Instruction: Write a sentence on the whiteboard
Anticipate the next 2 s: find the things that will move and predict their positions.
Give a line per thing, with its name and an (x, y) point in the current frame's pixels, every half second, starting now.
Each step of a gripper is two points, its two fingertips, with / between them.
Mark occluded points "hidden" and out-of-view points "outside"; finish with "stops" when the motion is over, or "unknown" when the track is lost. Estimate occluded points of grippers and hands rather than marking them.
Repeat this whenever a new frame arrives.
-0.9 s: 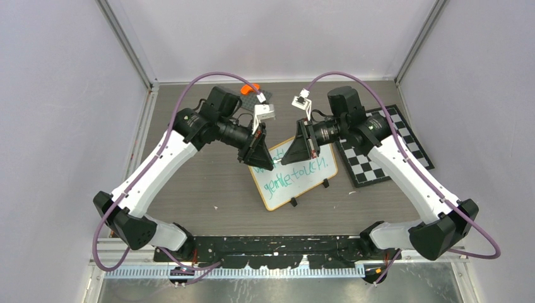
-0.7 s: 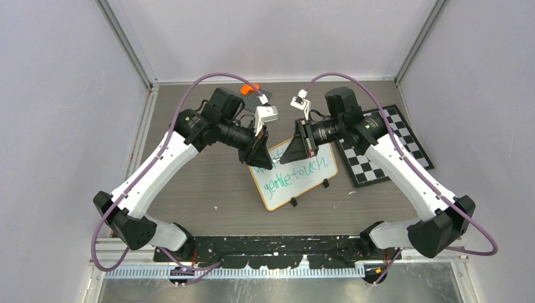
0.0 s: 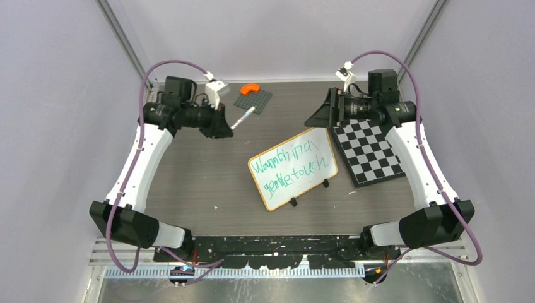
white marker with green cap: (241, 120) (219, 147) (204, 165) (204, 168) (207, 170)
robot's left gripper: (231, 132)/(232, 133) (198, 161)/(200, 162) (197, 172)/(199, 173) (195, 174)/(201, 178) (187, 155)/(204, 164)
robot's right gripper: (305, 124)/(315, 123) (336, 134)/(348, 135) (337, 142)/(350, 142) (337, 143)/(350, 144) (341, 138)/(356, 137)

